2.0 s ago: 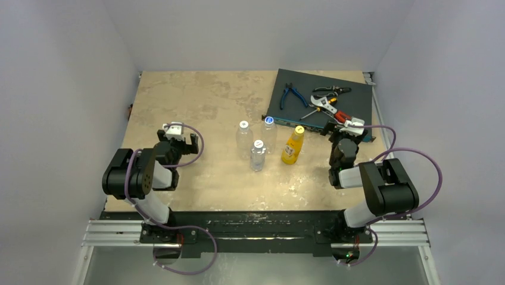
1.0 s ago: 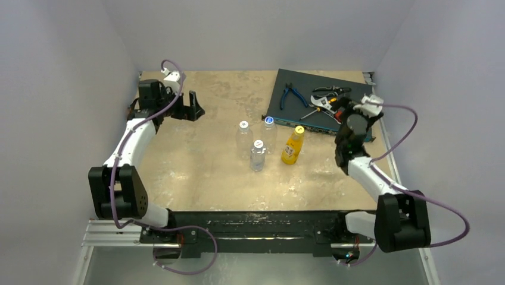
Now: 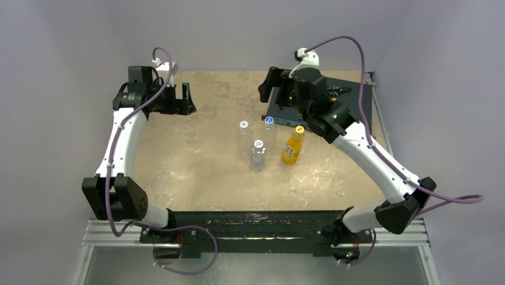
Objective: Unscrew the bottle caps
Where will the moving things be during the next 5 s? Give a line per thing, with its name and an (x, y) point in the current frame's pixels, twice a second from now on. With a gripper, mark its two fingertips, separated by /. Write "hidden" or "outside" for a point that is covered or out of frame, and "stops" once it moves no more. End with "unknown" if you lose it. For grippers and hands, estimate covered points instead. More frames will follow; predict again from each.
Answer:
large clear plastic bottle: (245, 140) (245, 140) (245, 140) (245, 140) (241, 134) (220, 125) (210, 127) (205, 125) (203, 120) (202, 117) (205, 123)
white bottle cap: (244, 124) hidden hidden hidden hidden hidden hidden hidden hidden (206, 87) (209, 93)
robot's left gripper: (173, 108)/(195, 109) (166, 112)/(189, 114) (168, 113)/(191, 117) (174, 114)/(195, 120) (189, 124)/(204, 133) (195, 115)/(208, 138) (200, 123)/(209, 147) (202, 129)/(208, 143) (200, 124)/(208, 134) (199, 121)/(208, 131) (207, 128)/(213, 139)
robot's right gripper: (260, 87)/(286, 89) (225, 127)/(248, 121) (228, 127)/(251, 121) (235, 124)/(242, 122) (231, 121)/(238, 119) (215, 110)/(222, 108) (213, 108)/(220, 106) (207, 103)/(216, 101) (202, 95)/(216, 94) (205, 86)/(212, 86) (203, 94)/(209, 91)

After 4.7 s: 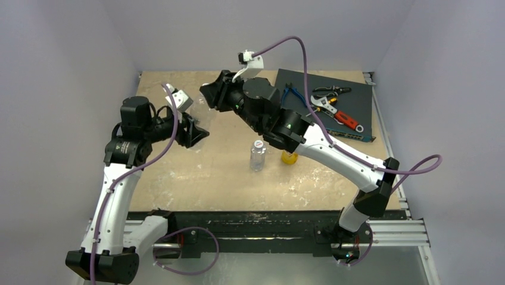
large clear plastic bottle: (202, 117) (207, 129) (204, 123) (199, 115) (198, 111) (202, 117) (211, 132) (205, 120) (199, 108) (198, 106) (202, 112)
white bottle cap: (205, 87) (213, 98) (210, 93) (205, 87) (202, 84) (207, 88) (221, 101) hidden hidden (206, 90) (210, 93)
robot's left gripper: (200, 123)/(209, 133) (214, 132)/(215, 145) (209, 127)/(213, 141) (197, 118)/(206, 129) (195, 117)/(205, 127) (206, 121)/(212, 132) (216, 135)/(215, 149) (211, 124)/(215, 137) (194, 114)/(203, 125) stops
robot's right gripper: (203, 87)/(211, 86) (209, 103)/(213, 97) (207, 104)/(221, 86) (192, 93)/(207, 87) (194, 83)/(203, 81) (201, 84)/(208, 80) (215, 110)/(216, 100) (209, 98)/(221, 78) (196, 82)/(214, 77) (201, 78)/(212, 76) (203, 78)/(210, 77)

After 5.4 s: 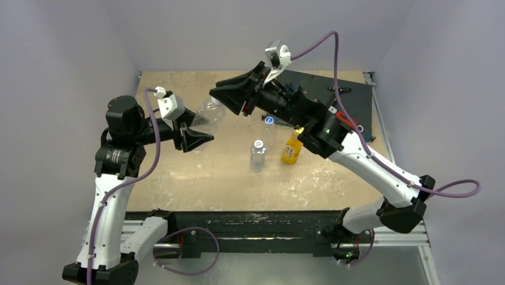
large clear plastic bottle: (208, 121) (209, 131) (204, 115) (196, 102) (197, 102) (201, 110) (208, 124) (210, 132) stops
white bottle cap: (216, 99) (221, 101) (213, 93) (205, 78) (205, 81) (208, 87) (218, 95) hidden hidden hidden hidden
robot's left gripper: (208, 122)/(213, 135) (212, 132)/(214, 146) (198, 115)/(207, 127) (190, 110)/(201, 121) (191, 111)/(202, 122) (198, 114)/(207, 125) (215, 132)/(215, 145) (214, 135)/(214, 149) (212, 133)/(213, 148) stops
robot's right gripper: (212, 88)/(217, 83) (215, 102)/(216, 91) (201, 73)/(221, 67) (199, 78)/(214, 76) (202, 76)/(210, 75) (203, 79)/(210, 77) (213, 103)/(214, 94) (242, 60)/(247, 55) (313, 119)/(319, 122) (320, 139)/(325, 143) (322, 150)/(328, 155)

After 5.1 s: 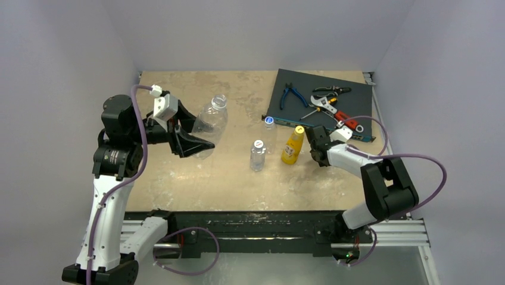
large clear plastic bottle: (210, 128) (210, 128) (210, 128) (209, 128) (203, 123) hidden hidden (232, 118) stops
robot's left gripper: (213, 129)/(214, 143) (213, 128)/(214, 143) (212, 130)/(214, 145) (212, 130)/(214, 144) (210, 123)/(216, 149) (189, 117)/(208, 133) (181, 113)/(203, 126) (179, 110)/(202, 122) stops
robot's right gripper: (320, 152)/(327, 158) (321, 140)/(332, 150) (288, 82)/(306, 87) (204, 121)/(218, 101) (199, 109)/(205, 102) (207, 92)/(216, 87) (220, 90)/(229, 88) (224, 101)/(232, 99) (224, 102)/(236, 99) (225, 105)/(239, 102) (221, 104)/(238, 99)

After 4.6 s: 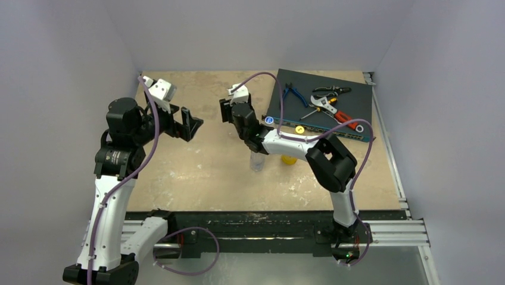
clear bottle with blue cap: (269, 135) (269, 135) (269, 135) (269, 135) (269, 135) (267, 128) (263, 106) (246, 107) (221, 126) (213, 132) (207, 135)
robot's left gripper: (179, 108)/(202, 120) (180, 108)/(203, 121) (181, 108)/(204, 121) (182, 108)/(204, 121) (181, 107)/(204, 120) (182, 107)/(204, 120) (191, 108)/(209, 127) (196, 99)/(210, 126) (204, 113)/(212, 141) (208, 132)/(212, 157) (210, 137)/(214, 161)
robot's right gripper: (224, 106)/(239, 102) (221, 105)/(238, 100) (220, 89)/(243, 82) (252, 107)/(276, 102) (258, 120)/(277, 115) (263, 121)/(271, 119) (270, 97)/(278, 95) (261, 81)/(270, 77) (227, 113)/(232, 107) (219, 115)/(224, 108) (210, 116)/(215, 110)

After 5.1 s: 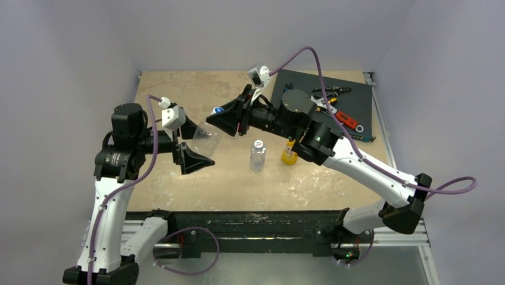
clear bottle with blue cap: (206, 136) (204, 135) (201, 129) (200, 123) (202, 127) (202, 134) (196, 123) (189, 105) (190, 102) (194, 108) (204, 126)
robot's left gripper: (210, 136)/(215, 161) (209, 140)/(213, 157) (207, 133)/(211, 143) (205, 127)/(210, 138) (209, 129)/(213, 141) (212, 139)/(211, 153) (207, 121)/(211, 134) (191, 111)/(200, 122) (191, 110)/(200, 121) (197, 114)/(205, 126) (209, 128)/(211, 143)
robot's right gripper: (208, 117)/(213, 111) (207, 113)/(212, 107) (204, 102)/(217, 95) (198, 90)/(207, 87) (199, 92)/(206, 88) (202, 115)/(201, 105) (197, 94)/(210, 76) (191, 75)/(211, 69) (194, 77)/(204, 74) (200, 84)/(208, 80) (219, 105)/(220, 95)

